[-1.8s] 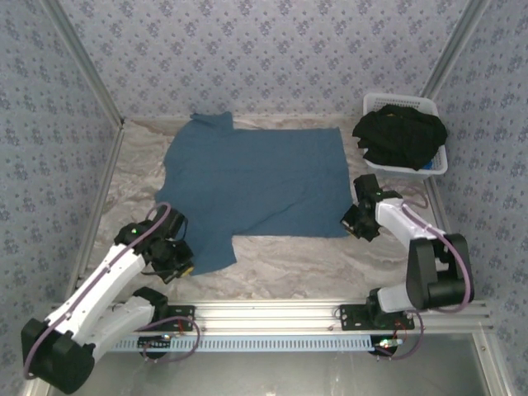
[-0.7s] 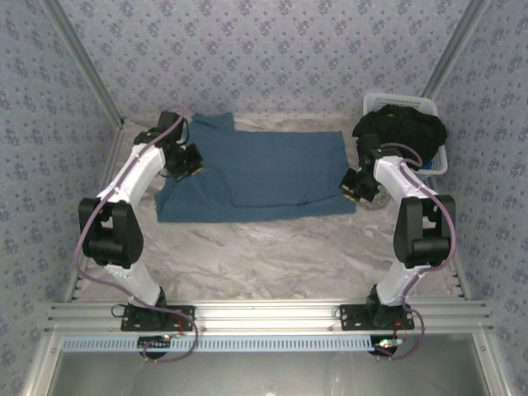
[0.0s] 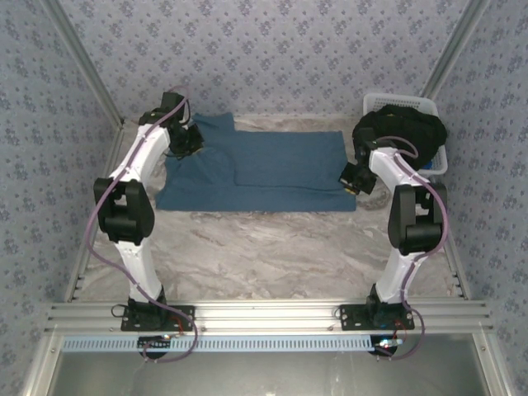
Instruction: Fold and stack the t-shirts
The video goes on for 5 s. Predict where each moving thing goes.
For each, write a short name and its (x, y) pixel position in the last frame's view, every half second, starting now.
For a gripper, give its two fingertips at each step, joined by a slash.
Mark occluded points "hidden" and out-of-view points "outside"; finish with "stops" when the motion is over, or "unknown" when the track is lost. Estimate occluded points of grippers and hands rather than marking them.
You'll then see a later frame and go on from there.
blue t-shirt: (250, 169) (250, 169) (250, 168) (250, 168) (246, 179) (241, 207) stops
robot's left gripper: (198, 147)/(198, 146) (194, 142)/(194, 142) (188, 138)/(199, 131) (184, 179)/(186, 177) (181, 211)/(184, 208) (176, 220)/(182, 214) (212, 204)/(222, 202) (216, 201)/(220, 201) (218, 196)/(219, 196) (204, 196)/(222, 194) (176, 229)/(183, 224)
robot's right gripper: (349, 189)/(349, 189) (348, 185)/(348, 185) (343, 173)/(354, 179) (335, 194)/(340, 197) (328, 207)/(333, 209) (320, 223)/(332, 228) (299, 203)/(310, 207) (299, 204)/(309, 208) (301, 205)/(310, 209) (313, 208)/(323, 213) (339, 217)/(340, 218)

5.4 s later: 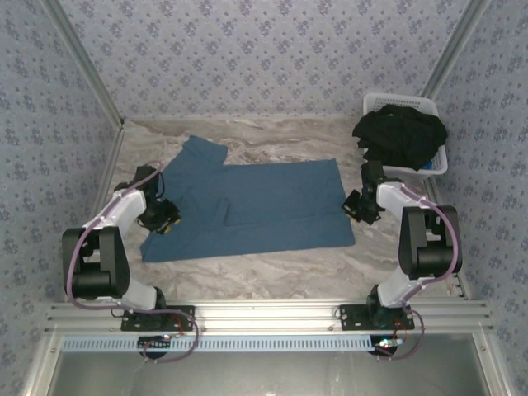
blue t-shirt: (241, 207) (241, 207) (240, 218) (240, 226) (240, 226) (240, 226) (240, 226) (240, 226) (241, 225) (243, 230) (246, 238)
robot's left gripper: (170, 226)/(176, 221) (182, 232)/(187, 227) (178, 242)/(183, 238) (171, 189)/(182, 179) (187, 142)/(194, 134) (190, 149)/(195, 140) (197, 152)/(199, 147) (198, 151)/(199, 150) (198, 140)/(199, 140) (192, 155)/(192, 154) (170, 211)/(170, 210)
robot's right gripper: (349, 214)/(349, 214) (327, 219)/(330, 221) (331, 243)/(335, 245) (325, 213)/(335, 218) (330, 173)/(341, 178) (331, 174)/(341, 178) (331, 175)/(342, 180) (332, 174)/(345, 178) (335, 179)/(340, 180) (336, 177)/(336, 177) (344, 202)/(344, 202)

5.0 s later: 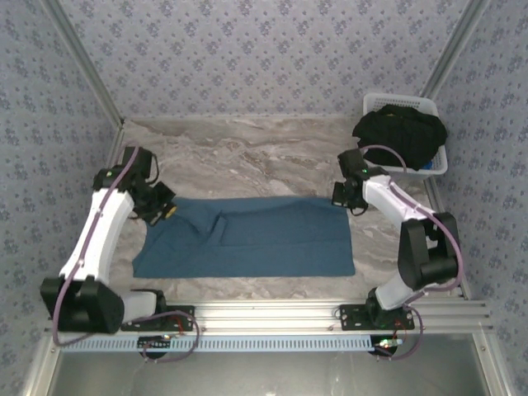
blue t-shirt: (246, 238) (246, 240) (245, 243) (245, 246) (245, 247) (246, 247) (248, 242) (252, 235) (254, 228) (255, 220) (257, 214)
robot's left gripper: (170, 210)/(171, 210) (160, 235)/(160, 234) (156, 254)/(157, 254) (153, 261)/(154, 260) (158, 269)/(159, 268) (167, 277)/(167, 277) (169, 274)/(169, 273) (185, 262)/(186, 261) (192, 231)/(193, 231) (186, 238)/(186, 237) (192, 237)/(204, 231)
robot's right gripper: (344, 201)/(344, 201) (350, 220)/(351, 220) (349, 234)/(350, 234) (350, 238)/(350, 238) (353, 236)/(359, 238) (329, 225)/(336, 227) (265, 229)/(272, 229) (273, 211)/(279, 212) (278, 187)/(287, 190) (284, 193)/(295, 195) (286, 204)/(297, 205)

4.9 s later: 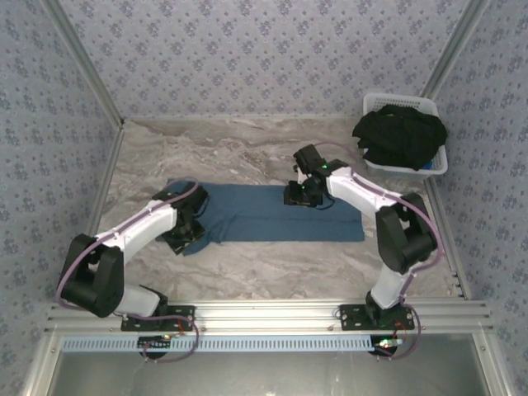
robot's left gripper: (182, 247)/(193, 239) (214, 232)/(225, 230) (221, 233)/(229, 232) (228, 232)/(231, 231) (172, 213)/(179, 205) (172, 214)/(180, 209) (171, 214)/(177, 210) (176, 212)/(176, 212) (170, 197)/(170, 197) (173, 184)/(173, 184) (163, 189)/(177, 185)
robot's right gripper: (286, 201)/(297, 202) (285, 209)/(295, 210) (285, 208)/(294, 208) (285, 208)/(294, 209) (281, 209)/(290, 210) (279, 208)/(289, 208) (277, 208)/(286, 209) (276, 208)/(285, 209) (276, 208)/(285, 209) (276, 208)/(285, 209) (296, 205)/(305, 207)

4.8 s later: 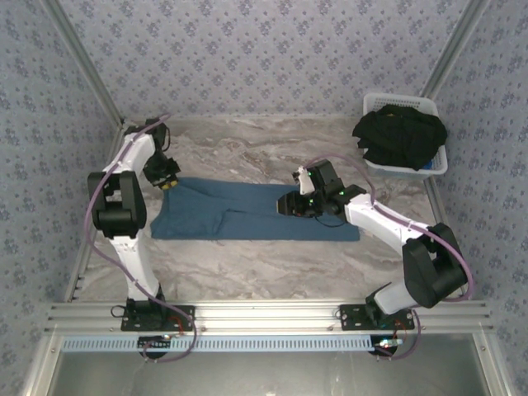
blue t-shirt: (254, 211) (254, 210) (257, 204) (270, 201) (267, 203) (267, 203) (267, 203) (267, 204) (264, 192) (260, 175) (260, 170)
robot's left gripper: (168, 185)/(172, 184) (189, 217)/(195, 212) (203, 182)/(207, 178) (246, 145)/(250, 141) (229, 138)/(240, 129) (233, 279)/(247, 271) (251, 286)/(261, 279) (260, 283)/(261, 283) (249, 258)/(250, 258) (240, 183)/(240, 183) (226, 189)/(240, 175)
robot's right gripper: (277, 208)/(286, 208) (331, 201)/(339, 205) (330, 228)/(339, 232) (275, 261)/(285, 267) (290, 239)/(305, 247) (309, 257)/(323, 263) (303, 267)/(314, 271) (305, 276)/(305, 276) (297, 259)/(298, 260) (286, 189)/(287, 189) (287, 177)/(299, 184)

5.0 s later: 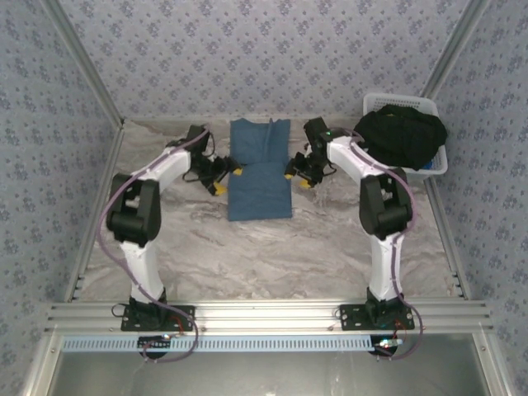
blue t-shirt: (260, 170) (260, 170) (260, 170) (261, 174) (263, 177) (261, 203) (259, 206) (260, 201) stops
robot's left gripper: (227, 188)/(240, 173) (226, 222)/(237, 209) (230, 220)/(238, 209) (237, 215)/(240, 212) (237, 216)/(238, 215) (238, 234)/(239, 233) (234, 200)/(234, 200) (236, 177)/(237, 175) (228, 192)/(237, 180) (254, 237)/(263, 219) (264, 216)/(264, 214)
robot's right gripper: (287, 177)/(299, 183) (282, 211)/(295, 217) (282, 209)/(293, 213) (281, 215)/(290, 219) (287, 218)/(287, 218) (289, 245)/(289, 245) (288, 201)/(288, 201) (287, 173)/(287, 173) (293, 160)/(307, 169) (307, 200)/(321, 208) (306, 203)/(319, 211)

